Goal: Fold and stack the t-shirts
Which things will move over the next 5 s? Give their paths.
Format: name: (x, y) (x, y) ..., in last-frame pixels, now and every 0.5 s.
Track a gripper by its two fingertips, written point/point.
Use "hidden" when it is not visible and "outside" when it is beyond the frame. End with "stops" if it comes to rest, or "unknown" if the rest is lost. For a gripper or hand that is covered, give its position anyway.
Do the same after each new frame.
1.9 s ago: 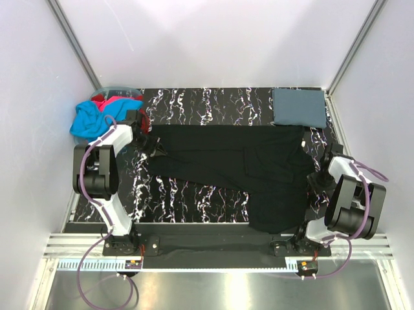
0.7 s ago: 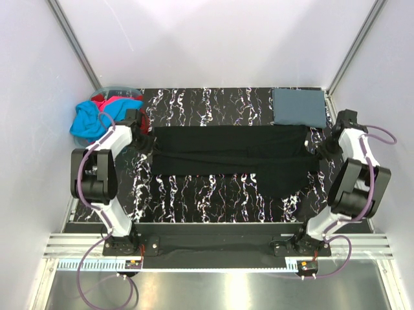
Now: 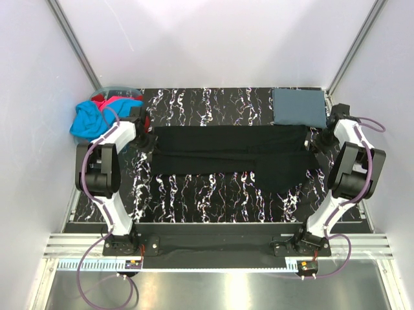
black t-shirt: (241, 154) (241, 154) (241, 154) (241, 154) (238, 152) (234, 150) stops
left gripper: (154, 152)/(157, 150) (149, 155)/(158, 148) (156, 155)/(166, 147) (163, 155)/(175, 146) (166, 154)/(179, 144) (166, 151)/(180, 141) (164, 144)/(179, 135) (164, 137)/(180, 130) (179, 137)/(191, 134) (194, 138)/(200, 136) (195, 138)/(200, 136)
right gripper: (309, 149)/(311, 151) (306, 149)/(312, 156) (298, 162)/(303, 170) (289, 176)/(295, 183) (288, 170)/(294, 177) (293, 149)/(298, 156) (291, 136)/(296, 143) (288, 127)/(293, 134) (281, 137)/(287, 145) (271, 151)/(277, 157) (271, 148)/(276, 152)

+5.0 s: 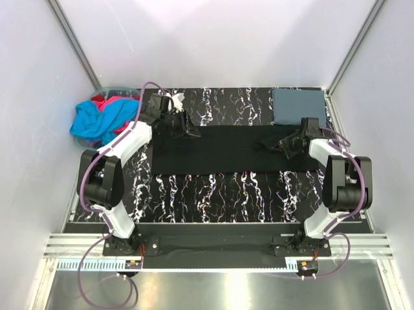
black t-shirt: (233, 149) (233, 149) (233, 149) (233, 149) (234, 149) (234, 149) (234, 149) (234, 149) (234, 150) (229, 157) (217, 169)
left gripper: (195, 138)/(201, 136) (195, 138)/(201, 136) (197, 138)/(203, 136) (204, 138)/(210, 136) (211, 138)/(217, 135) (223, 138)/(229, 136) (227, 139)/(233, 137) (212, 140)/(220, 137) (188, 145)/(197, 140) (178, 161)/(188, 156) (160, 179)/(173, 171)
right gripper: (271, 148)/(276, 151) (266, 144)/(272, 149) (268, 139)/(275, 146) (294, 132)/(299, 139) (292, 137)/(299, 145) (284, 144)/(290, 150) (284, 142)/(289, 147) (289, 137)/(293, 144) (290, 135)/(296, 145) (284, 142)/(290, 148) (284, 144)/(290, 150)

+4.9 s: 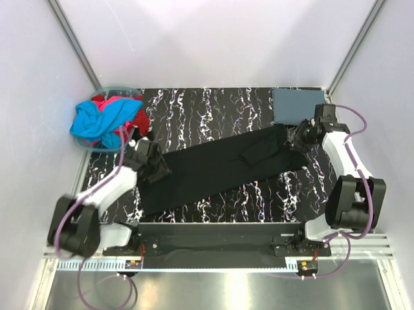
black t-shirt: (217, 169) (217, 169) (204, 169) (192, 168) (196, 167) (206, 165) (216, 164) (221, 163) (221, 163) (223, 163) (234, 159)
left gripper: (157, 181)/(171, 172) (179, 166)/(190, 161) (165, 163)/(174, 156) (154, 157)/(162, 151) (171, 165)/(180, 160) (201, 178)/(208, 175) (228, 187)/(235, 185) (234, 177)/(241, 177) (188, 187)/(194, 187) (199, 192)/(205, 192) (214, 191)/(221, 191)
right gripper: (284, 143)/(290, 149) (282, 148)/(287, 153) (276, 149)/(280, 154) (260, 141)/(264, 145) (255, 131)/(260, 135) (254, 121)/(261, 125) (255, 115)/(263, 118) (256, 135)/(264, 139) (242, 159)/(249, 161) (242, 136)/(248, 138) (250, 126)/(257, 127)

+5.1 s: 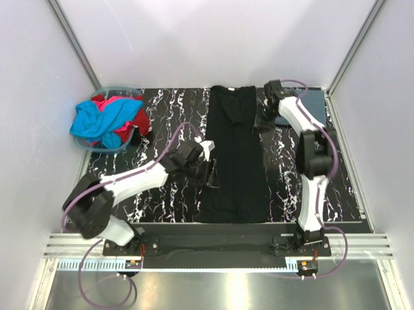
left gripper: (213, 188)/(219, 187) (205, 211)/(212, 212) (201, 216)/(208, 218) (200, 212)/(207, 212) (199, 208)/(208, 207) (198, 209)/(210, 208) (196, 213)/(207, 212) (195, 216)/(205, 215) (195, 217)/(204, 216) (194, 220)/(204, 221) (194, 220)/(203, 221)
right gripper: (252, 132)/(259, 132) (250, 190)/(258, 191) (258, 211)/(266, 211) (261, 208)/(268, 212) (263, 205)/(269, 212) (262, 204)/(268, 212) (263, 207)/(269, 215) (261, 208)/(268, 216) (261, 208)/(265, 217) (257, 203)/(264, 211) (236, 173)/(253, 178)

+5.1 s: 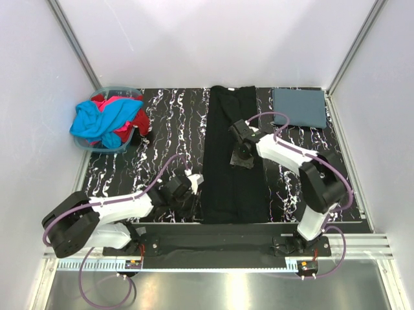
black t-shirt: (234, 159) (234, 159) (234, 159) (234, 159) (234, 159) (234, 159) (234, 159) (233, 150) (234, 136) (234, 130) (234, 129)
left gripper: (193, 220)/(202, 221) (193, 219)/(202, 220) (195, 217)/(203, 218) (195, 216)/(204, 217) (195, 216)/(205, 218) (197, 216)/(205, 218) (201, 215)/(205, 217) (208, 197)/(212, 197) (210, 154)/(213, 155) (205, 138)/(208, 138) (206, 131)/(209, 131)
right gripper: (230, 165)/(250, 169) (231, 174)/(250, 179) (243, 192)/(260, 199) (259, 212)/(266, 220) (256, 207)/(267, 216) (259, 209)/(267, 217) (260, 207)/(265, 213) (254, 184)/(258, 187) (251, 141)/(255, 143) (254, 123)/(257, 125) (256, 118)/(259, 121)

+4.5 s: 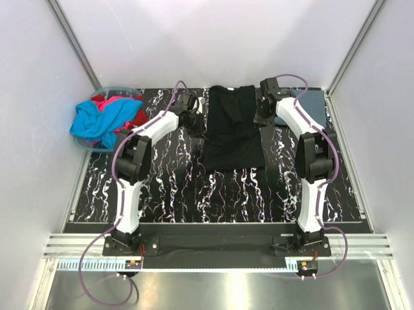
black t-shirt: (234, 130) (234, 129) (234, 128) (234, 128) (234, 128) (234, 129) (234, 130) (234, 149) (232, 154) stops
left gripper: (205, 138)/(208, 138) (206, 131)/(209, 131) (206, 125)/(210, 125) (197, 150)/(204, 148) (204, 160)/(211, 160) (205, 161)/(210, 160) (206, 163)/(209, 163) (201, 184)/(205, 184) (199, 179)/(205, 179) (209, 157)/(215, 157) (206, 154)/(210, 155)
right gripper: (254, 123)/(257, 125) (256, 118)/(259, 121) (258, 114)/(262, 118) (261, 139)/(267, 145) (256, 154)/(263, 156) (259, 155)/(265, 157) (260, 162)/(264, 163) (262, 184)/(267, 186) (262, 180)/(268, 184) (255, 163)/(262, 165) (251, 154)/(255, 155)

